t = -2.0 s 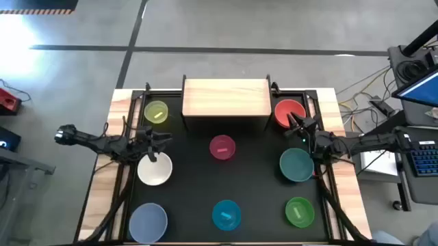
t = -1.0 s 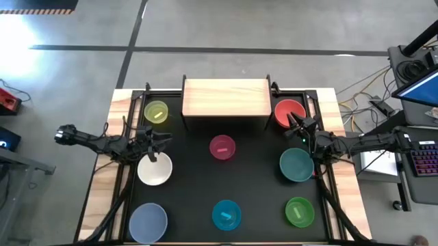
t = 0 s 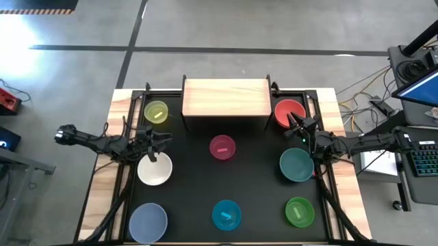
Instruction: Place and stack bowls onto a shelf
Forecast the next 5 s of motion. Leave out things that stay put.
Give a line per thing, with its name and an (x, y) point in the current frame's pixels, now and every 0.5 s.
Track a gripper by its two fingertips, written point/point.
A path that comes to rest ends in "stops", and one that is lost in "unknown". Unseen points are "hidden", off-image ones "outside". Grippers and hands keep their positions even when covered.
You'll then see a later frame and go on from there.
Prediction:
left gripper: (172, 134)/(172, 139) (172, 134)/(172, 139) (172, 134)/(172, 139) (172, 134)/(172, 139) (172, 134)/(172, 139) (172, 134)/(172, 139) (171, 133)/(172, 138) (170, 130)/(171, 135) (168, 127)/(170, 131) (164, 123)/(166, 127) (160, 118)/(162, 123)

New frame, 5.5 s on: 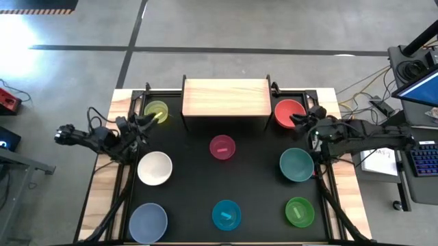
left gripper: (156, 113)/(159, 118) (151, 109)/(154, 115) (148, 108)/(151, 113) (145, 106)/(149, 112) stops
right gripper: (289, 117)/(292, 114) (290, 124)/(293, 121) (285, 127)/(290, 123) (283, 125)/(291, 120) (280, 124)/(290, 118) (277, 123)/(288, 117) (277, 123)/(288, 117) (278, 124)/(288, 118) (279, 125)/(289, 119) (280, 125)/(286, 121) (284, 126)/(287, 123)

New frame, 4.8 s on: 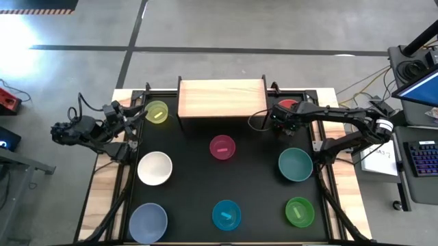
red bowl: (290, 113) (296, 115) (300, 107) (296, 94) (282, 90) (268, 86) (260, 86) (255, 88) (251, 90) stops
right gripper: (281, 125)/(285, 122) (287, 126)/(290, 123) (291, 118)/(293, 115) (287, 104)/(290, 101) (275, 101)/(278, 98) (264, 99)/(266, 95) (257, 99)/(259, 96) (253, 101)/(255, 98) (250, 103)/(252, 100) (250, 103)/(251, 99) (250, 104)/(253, 96)

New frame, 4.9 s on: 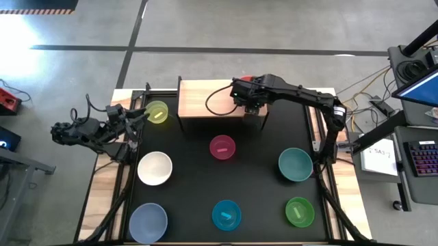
white bowl: (155, 169) (155, 169) (155, 169) (155, 169) (155, 169) (155, 169) (155, 169) (164, 169) (177, 168) (191, 166) (205, 162)
left gripper: (146, 109)/(150, 114) (152, 114)/(155, 119) (165, 131)/(167, 136) (170, 150)/(169, 154) (164, 163)/(161, 166) (163, 169)/(155, 173) (161, 175)/(150, 180) (164, 176)/(155, 180) (167, 176)/(163, 179) (179, 174)/(176, 176) (192, 169)/(190, 171)
right gripper: (249, 105)/(252, 98) (251, 102)/(255, 93) (251, 106)/(256, 98) (252, 119)/(257, 110) (254, 134)/(257, 124) (254, 135)/(256, 126) (254, 137)/(255, 127) (254, 138)/(255, 128) (253, 139)/(255, 129) (249, 146)/(250, 136) (244, 156)/(242, 146)

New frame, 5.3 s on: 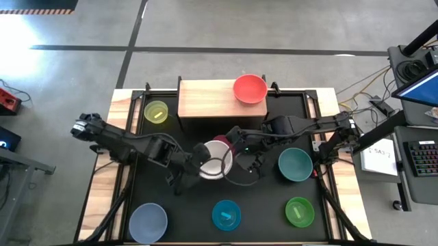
white bowl: (214, 160) (218, 161) (220, 162) (222, 162) (223, 161) (229, 163) (232, 156) (237, 128) (248, 92) (257, 76) (254, 81)
left gripper: (201, 167)/(198, 169) (204, 166)/(201, 168) (206, 165)/(203, 167) (207, 164)/(204, 166) (207, 164)/(205, 166) (215, 162)/(211, 165) (216, 154)/(208, 163) (194, 146)/(185, 155) (185, 145)/(174, 154) (181, 144)/(170, 153) (181, 144)/(170, 153)
right gripper: (241, 162)/(238, 152) (240, 163)/(234, 155) (242, 165)/(235, 158) (242, 164)/(237, 159) (242, 164)/(238, 161) (248, 165)/(244, 163) (250, 159)/(246, 156) (253, 136)/(250, 133) (261, 102)/(259, 100) (267, 86)/(265, 83) (264, 91)/(262, 88)

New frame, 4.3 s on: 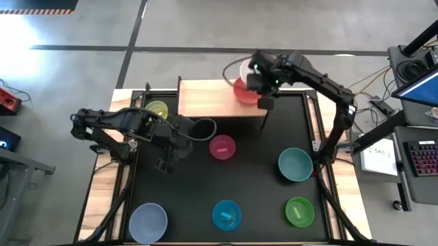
white bowl: (258, 73) (255, 79) (253, 84) (251, 87) stops
left gripper: (181, 144)/(170, 153) (181, 144)/(170, 153) (181, 144)/(170, 153) (185, 147)/(174, 156) (185, 151)/(175, 160) (174, 166)/(164, 174) (164, 200)/(150, 206) (162, 225)/(148, 231) (159, 234)/(150, 239) (157, 235)/(154, 238) (157, 234)/(155, 236)
right gripper: (268, 84)/(266, 81) (265, 89)/(263, 86) (263, 93)/(261, 90) (262, 95)/(259, 92) (264, 95)/(258, 89) (267, 97)/(260, 90) (268, 100)/(262, 93) (266, 103)/(260, 95) (264, 106)/(258, 98) (263, 108)/(257, 100) (263, 109)/(257, 101)

